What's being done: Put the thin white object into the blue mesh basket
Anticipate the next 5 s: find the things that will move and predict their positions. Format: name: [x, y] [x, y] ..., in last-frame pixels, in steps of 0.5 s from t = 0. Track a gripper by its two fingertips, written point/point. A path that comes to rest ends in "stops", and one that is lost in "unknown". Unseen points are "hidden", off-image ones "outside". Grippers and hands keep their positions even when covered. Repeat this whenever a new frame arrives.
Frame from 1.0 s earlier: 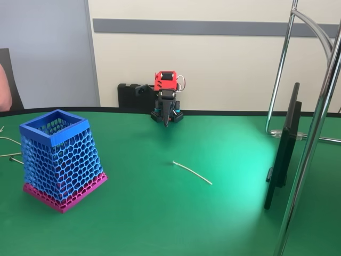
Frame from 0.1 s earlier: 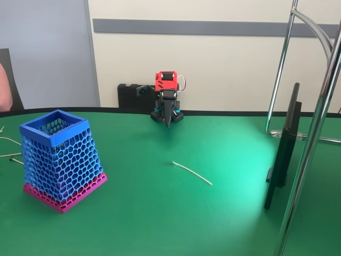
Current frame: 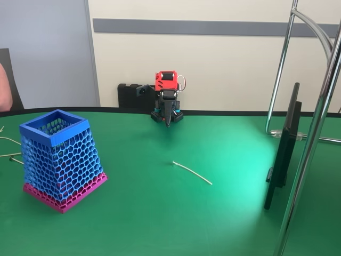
thin white candle wick: [192, 172] [192, 172] [192, 172] [192, 172] [192, 172] [192, 172] [192, 172] [192, 172] [192, 172] [192, 172] [188, 162]
gripper: [168, 128]/[168, 128] [168, 128]/[168, 128] [166, 124]/[166, 124] [163, 128]/[163, 128] [167, 143]/[167, 143] [178, 150]/[178, 150] [179, 156]/[176, 157] [178, 161]/[176, 163] [178, 164]/[175, 167] [177, 164]/[176, 165] [175, 159]/[175, 159]

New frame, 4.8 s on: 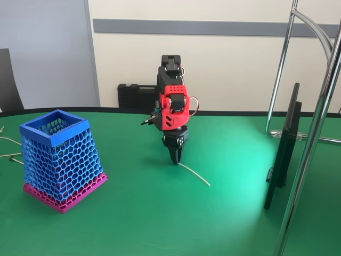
thin white candle wick: [192, 172] [183, 148] [129, 99] [90, 94] [51, 89] [53, 102] [63, 114] [60, 114] hidden hidden hidden
gripper: [177, 164]/[176, 165] [167, 146]/[166, 146] [118, 105]/[117, 105] [64, 69]/[63, 68] [31, 70]/[31, 69] [39, 99]/[39, 98] [48, 111]/[50, 111] [46, 92]/[48, 91] [77, 65]/[78, 62] [126, 68]/[126, 67] [152, 104]/[152, 104]

